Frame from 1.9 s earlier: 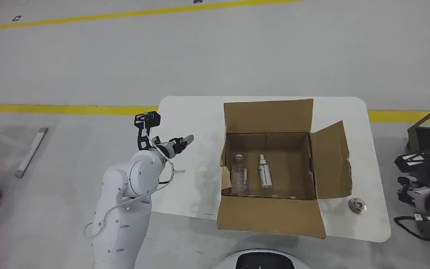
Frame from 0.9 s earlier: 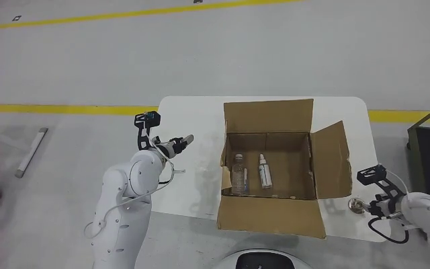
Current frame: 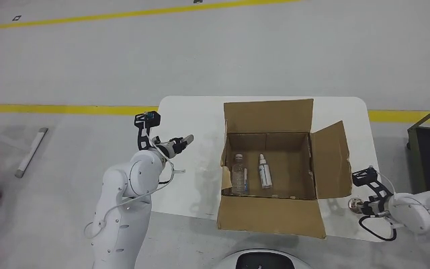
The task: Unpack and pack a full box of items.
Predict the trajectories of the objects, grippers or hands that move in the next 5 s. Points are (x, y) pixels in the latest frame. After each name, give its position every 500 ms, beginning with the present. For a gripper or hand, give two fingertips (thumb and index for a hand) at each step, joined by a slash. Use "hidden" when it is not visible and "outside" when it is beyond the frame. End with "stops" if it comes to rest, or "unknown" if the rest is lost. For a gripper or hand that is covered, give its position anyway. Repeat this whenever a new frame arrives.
robot's right gripper: (357, 210)/(376, 205) (356, 210)/(374, 205) (355, 211)/(372, 206) (357, 210)/(369, 207) (363, 205)/(363, 204) (365, 198)/(365, 198) (360, 192)/(361, 192) (347, 182)/(364, 175) (338, 180)/(355, 171) (334, 181)/(350, 173) (335, 182)/(350, 174)

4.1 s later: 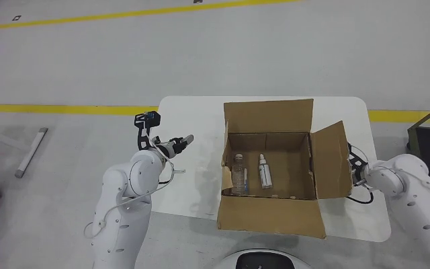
round metal flange: hidden hidden hidden hidden hidden hidden hidden (355, 136) (329, 144) (303, 152) (283, 161)
robot's right gripper: (337, 180)/(353, 171) (334, 181)/(350, 173) (335, 182)/(350, 174) (336, 180)/(351, 173) (336, 182)/(350, 175) (340, 178)/(345, 176) (363, 148)/(370, 146) (345, 133)/(352, 129) (299, 148)/(304, 143) (285, 153)/(290, 149) (279, 163)/(283, 159)

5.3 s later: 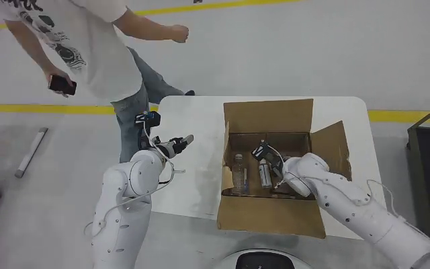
hand on the right: (186, 28)/(186, 32) (212, 43)/(218, 45) outside outside outside outside outside outside outside outside outside
robot's left gripper: (158, 143)/(194, 137) (158, 143)/(194, 137) (158, 143)/(194, 137) (158, 143)/(194, 137) (158, 143)/(194, 137) (158, 143)/(194, 137) (158, 143)/(194, 137) (158, 143)/(194, 137) (160, 142)/(196, 136) (195, 141)/(202, 142) (204, 144)/(204, 144)
robot's right gripper: (273, 166)/(277, 162) (269, 169)/(277, 162) (261, 158)/(278, 141) (291, 127)/(291, 127) (312, 103)/(313, 103) (412, 110)/(413, 111) (323, 135)/(324, 135) (298, 148)/(298, 148) (309, 129)/(310, 129) (361, 112)/(361, 112) (358, 111)/(359, 111)

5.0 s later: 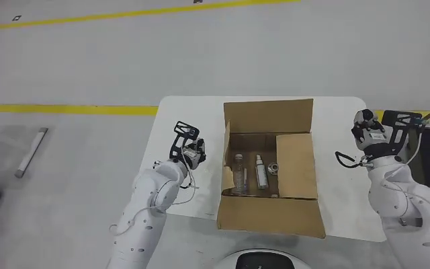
brown cardboard box: (269, 169) (269, 169) (269, 169) (269, 169) (269, 173) (269, 178) (269, 181) stops
robot's left gripper: (204, 144)/(204, 144) (230, 149)/(230, 149) (241, 156)/(241, 156) (238, 150)/(238, 151) (213, 134)/(235, 156) (194, 131)/(224, 157) (179, 132)/(209, 159) (179, 132)/(209, 159) (184, 136)/(211, 167) (188, 163)/(203, 201) (205, 174)/(216, 215)
robot's right gripper: (358, 111)/(359, 111) (359, 109)/(359, 109) (319, 102)/(319, 102) (311, 108)/(311, 108) (321, 99)/(321, 99) (303, 103)/(304, 103) (303, 122)/(303, 122) (299, 139)/(299, 139) (299, 142)/(299, 142) stops

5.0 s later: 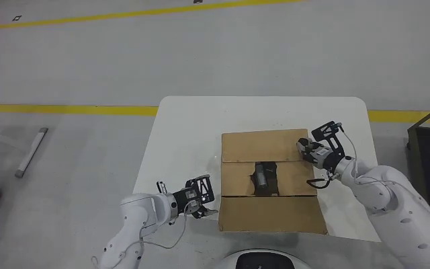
brown cardboard box: (269, 182) (270, 173) (270, 168) stops
robot's left gripper: (205, 174)/(216, 215) (208, 166)/(222, 207) (204, 147)/(224, 186) (202, 140)/(226, 173) (200, 138)/(224, 170) (197, 141)/(223, 170) (180, 150)/(213, 172) (182, 155)/(214, 175) (192, 169)/(221, 190) (195, 157)/(227, 175) (188, 153)/(223, 169)
robot's right gripper: (296, 144)/(296, 144) (295, 145)/(296, 145) (296, 139)/(296, 139) (295, 135)/(295, 135) (284, 148)/(284, 148) stops

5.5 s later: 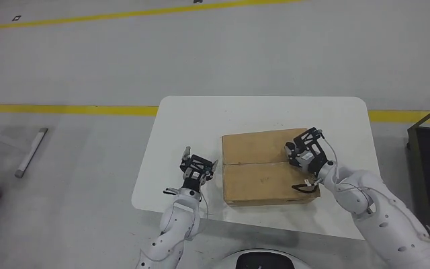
robot's left gripper: (185, 147)/(219, 163) (186, 147)/(218, 163) (185, 139)/(221, 153) (190, 131)/(228, 147) (205, 136)/(229, 151) (215, 140)/(215, 141) (208, 143)/(208, 143) (207, 142)/(210, 144) (186, 132)/(220, 148) (199, 124)/(236, 145) (216, 117)/(250, 142)
robot's right gripper: (284, 147)/(284, 147) (284, 146)/(285, 146) (283, 146)/(284, 146) (283, 147)/(283, 147) (283, 146)/(283, 146) (282, 146)/(282, 146) (280, 142)/(280, 141) (278, 154)/(278, 153) (276, 154)/(276, 154) (275, 154)/(275, 154) (279, 151)/(279, 151)

